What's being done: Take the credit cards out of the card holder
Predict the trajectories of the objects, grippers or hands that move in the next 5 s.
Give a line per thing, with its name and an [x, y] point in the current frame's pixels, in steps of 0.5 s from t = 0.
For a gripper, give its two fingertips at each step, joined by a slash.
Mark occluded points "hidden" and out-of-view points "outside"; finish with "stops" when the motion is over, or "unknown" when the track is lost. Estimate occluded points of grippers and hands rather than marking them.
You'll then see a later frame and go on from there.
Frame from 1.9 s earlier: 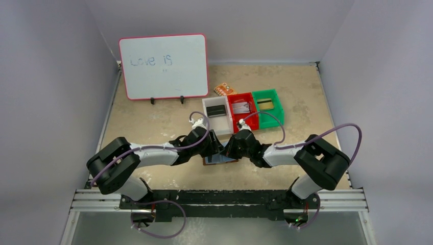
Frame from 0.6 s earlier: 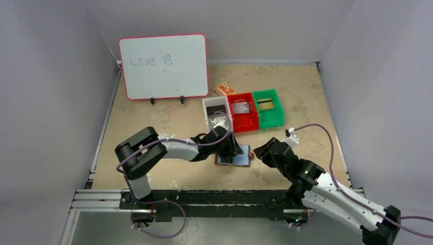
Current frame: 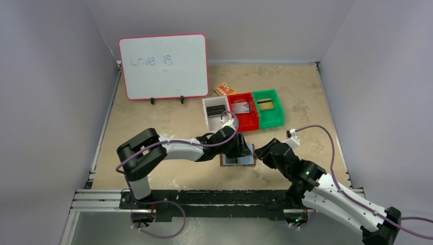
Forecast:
robot's left gripper: [245, 155]/[251, 154] [248, 157]/[255, 155] [229, 142]/[238, 140] [214, 149]/[221, 147] [223, 153]/[229, 152] [226, 154]/[228, 154] [227, 153]/[227, 153] [227, 152]/[228, 152] [228, 152]/[228, 152] [222, 153]/[224, 153] [225, 153]/[227, 153]
robot's right gripper: [255, 151]/[260, 154] [257, 150]/[262, 154] [246, 146]/[251, 148] [234, 150]/[236, 151] [234, 151]/[237, 153] [234, 152]/[235, 152] [236, 153]/[237, 153] [239, 154]/[239, 154] [242, 157]/[242, 157] [239, 155]/[239, 155] [233, 152]/[233, 152]

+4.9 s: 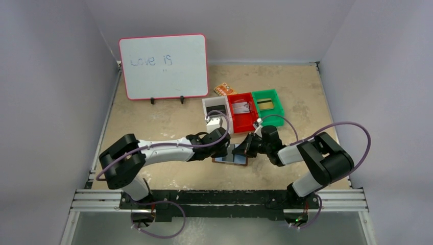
robot's left gripper: [224, 152]/[226, 151] [226, 154]/[227, 154] [225, 153]/[226, 153] [225, 153]/[225, 153] [223, 153]/[224, 152] [222, 152]/[223, 152] [217, 149]/[219, 148] [219, 151]/[221, 150] [218, 150]/[219, 150] stops

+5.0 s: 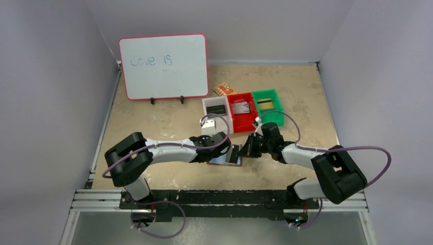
black credit card: [232, 154] [231, 154] [230, 154] [230, 154] [232, 148] [240, 135] [237, 119] [222, 111] [214, 111] hidden hidden
robot's left gripper: [215, 150]/[216, 150] [217, 145]/[219, 145] [222, 153]/[223, 153] [224, 153]/[224, 153] [222, 153]/[222, 153] [210, 150]/[212, 149] [184, 137]/[191, 134] [156, 135]/[169, 128] [145, 131]/[159, 123] [136, 132]/[151, 123] [131, 133]/[145, 123]
robot's right gripper: [238, 154]/[238, 154] [237, 155]/[237, 155] [236, 154]/[236, 154] [234, 154]/[235, 154] [235, 152]/[235, 152] [244, 137]/[244, 137] [246, 119]/[246, 119] [227, 105]/[227, 105] [220, 107]/[220, 107] stops

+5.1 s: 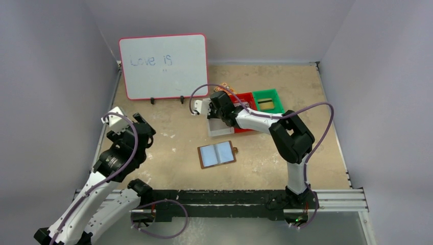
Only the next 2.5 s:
robot's left gripper: [131, 133]/[146, 123] [132, 134]/[146, 123] [133, 134]/[148, 124] [135, 134]/[150, 124] [128, 116]/[144, 105] [114, 119]/[131, 106]
robot's right gripper: [218, 107]/[218, 106] [218, 112]/[218, 110] [217, 110]/[218, 107] [230, 91]/[247, 82] [291, 81]/[314, 86] [293, 87]/[318, 90]

